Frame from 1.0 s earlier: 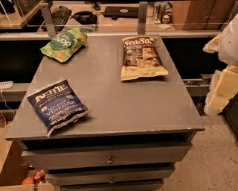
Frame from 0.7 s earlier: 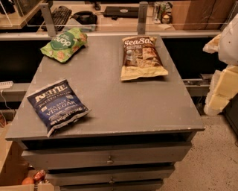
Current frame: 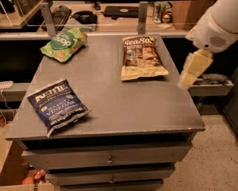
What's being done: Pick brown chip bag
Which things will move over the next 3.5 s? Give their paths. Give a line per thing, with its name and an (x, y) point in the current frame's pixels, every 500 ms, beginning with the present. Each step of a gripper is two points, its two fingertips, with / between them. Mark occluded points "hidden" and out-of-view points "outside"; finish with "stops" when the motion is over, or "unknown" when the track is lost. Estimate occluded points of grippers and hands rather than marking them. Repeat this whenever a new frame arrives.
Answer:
brown chip bag: (142, 59) (142, 59) (142, 59) (142, 59) (142, 59) (138, 57) (134, 55) (132, 54)
robot gripper: (183, 88)/(180, 83) (168, 73)/(167, 69) (157, 65)/(156, 61) (146, 66)/(147, 61) (142, 69)/(143, 63) (140, 61)/(141, 56) (138, 54)/(140, 49) (136, 48)/(138, 45)

